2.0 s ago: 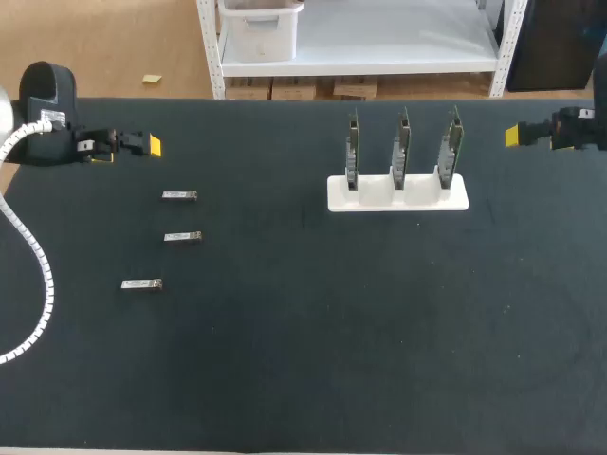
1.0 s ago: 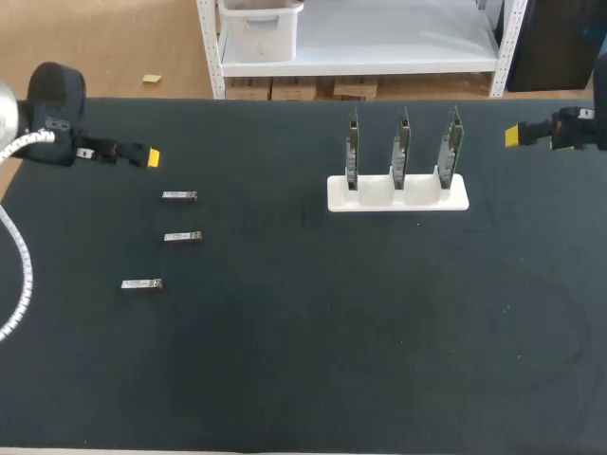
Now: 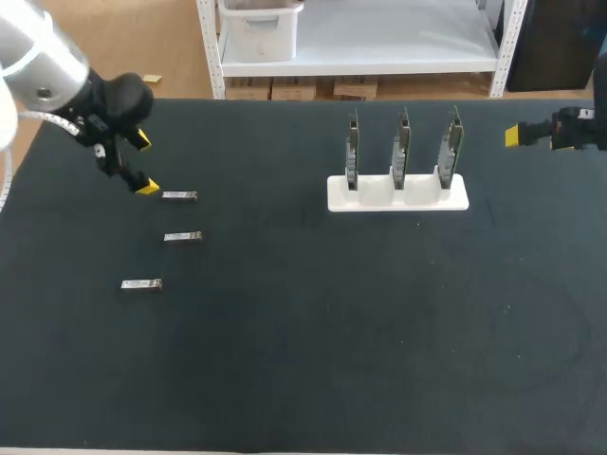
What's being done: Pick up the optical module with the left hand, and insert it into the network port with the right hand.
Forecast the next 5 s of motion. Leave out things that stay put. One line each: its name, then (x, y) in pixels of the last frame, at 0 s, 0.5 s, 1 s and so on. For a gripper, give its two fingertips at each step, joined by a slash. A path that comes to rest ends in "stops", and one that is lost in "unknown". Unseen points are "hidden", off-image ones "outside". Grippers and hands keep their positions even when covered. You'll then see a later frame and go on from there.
silver optical module: (179, 195) (179, 195) (179, 195) (179, 195) (179, 195) (195, 159) (220, 98) (246, 38) (276, 26) (311, 35) (339, 46)
robot's left gripper: (144, 148)/(151, 188) (163, 168)/(151, 210) (170, 173)/(162, 212) (173, 178)/(166, 217) (172, 191)/(169, 207) (182, 172)/(182, 178) (206, 45)/(207, 49) (239, 25)/(240, 28) (274, 40)/(275, 43) (314, 47)/(315, 51) (342, 58)/(342, 62)

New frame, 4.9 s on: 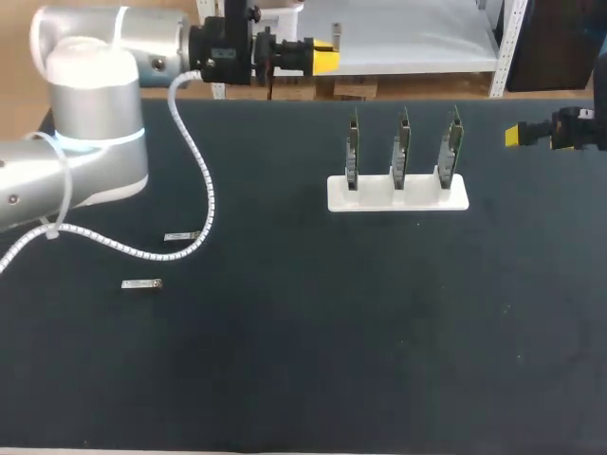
silver optical module: (337, 44) (349, 58) (355, 73) (354, 85) (358, 90) (360, 95) stops
robot's left gripper: (338, 56)/(338, 60) (356, 67)/(356, 71) (354, 85)/(354, 89) (353, 99)/(353, 103) (359, 100)/(359, 104) (360, 105)/(361, 109) (357, 110)/(358, 113) stops
robot's right gripper: (510, 143)/(552, 146) (510, 143)/(552, 146) (510, 143)/(552, 146) (510, 143)/(552, 146) (510, 143)/(552, 146) (510, 143)/(552, 146) (510, 143)/(552, 146) (510, 142)/(552, 144) (497, 96)/(536, 84) (447, 86)/(472, 58) (427, 89)/(433, 54)

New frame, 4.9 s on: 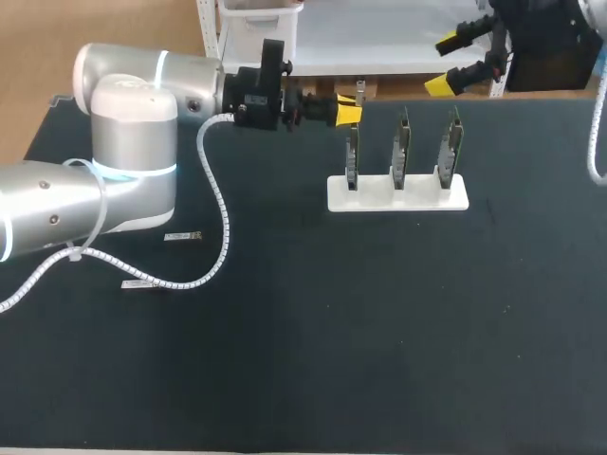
robot's left gripper: (359, 111)/(359, 114) (359, 111)/(359, 114) (359, 111)/(359, 114) (359, 111)/(359, 114) (359, 111)/(359, 114) (359, 111)/(359, 114) (359, 111)/(359, 114) (359, 111)/(359, 114) (359, 110)/(359, 114) (357, 98)/(358, 122) (345, 104)/(346, 140)
robot's right gripper: (430, 89)/(439, 53) (413, 86)/(410, 58) (399, 88)/(396, 61) (383, 97)/(384, 67) (373, 102)/(372, 73) (365, 109)/(365, 82) (357, 107)/(356, 79) (357, 98)/(357, 86) (358, 94)/(358, 90) (362, 93)/(362, 88) (364, 91)/(364, 87)

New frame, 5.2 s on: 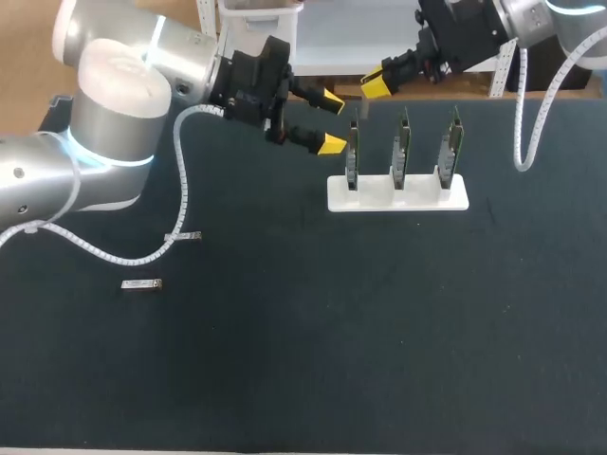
silver optical module: (365, 100) (365, 102) (365, 103) (365, 104) (366, 103) (363, 102) (356, 105) stops
robot's left gripper: (341, 109)/(342, 145) (335, 117)/(334, 153) (338, 120)/(336, 154) (340, 125)/(337, 158) stops
robot's right gripper: (365, 92)/(365, 88) (366, 95)/(366, 90) (366, 96)/(366, 91) (365, 97)/(365, 92) (366, 96)/(366, 91) (363, 95)/(363, 90) (355, 99)/(355, 93) (354, 102)/(353, 96) stops

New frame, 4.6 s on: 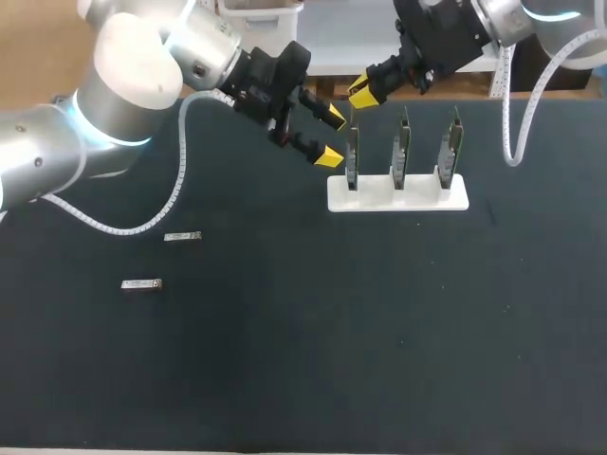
silver optical module: (354, 108) (353, 108) (353, 108) (353, 108) (353, 108) (354, 109) (354, 111) (354, 118) (354, 128) stops
robot's right gripper: (353, 102)/(353, 97) (351, 104)/(350, 98) (351, 100)/(350, 94) (351, 103)/(351, 97) (354, 99)/(354, 93) (353, 102)/(353, 96) (352, 103)/(352, 97) (354, 110)/(353, 104) (357, 108)/(355, 83) (358, 105)/(357, 98) (354, 107)/(354, 107)

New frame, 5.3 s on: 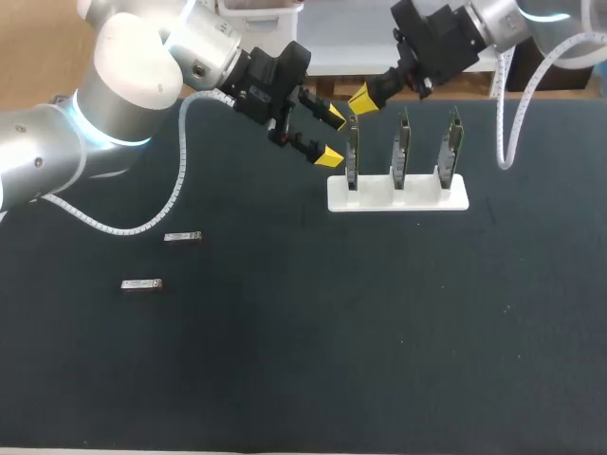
robot's left gripper: (342, 127)/(338, 161) (342, 127)/(338, 161) (342, 127)/(338, 161) (342, 127)/(338, 161) (342, 127)/(338, 161) (342, 127)/(338, 161) (342, 127)/(338, 161) (342, 127)/(338, 161) (340, 129)/(334, 164) (291, 132)/(283, 169) (233, 156)/(224, 196)
robot's right gripper: (353, 109)/(353, 109) (352, 114)/(352, 114) (351, 117)/(351, 116) (362, 88)/(362, 88) (408, 92)/(408, 92) (424, 106)/(423, 106) (427, 115)/(427, 115) (427, 117)/(425, 112) (431, 129)/(421, 102) stops

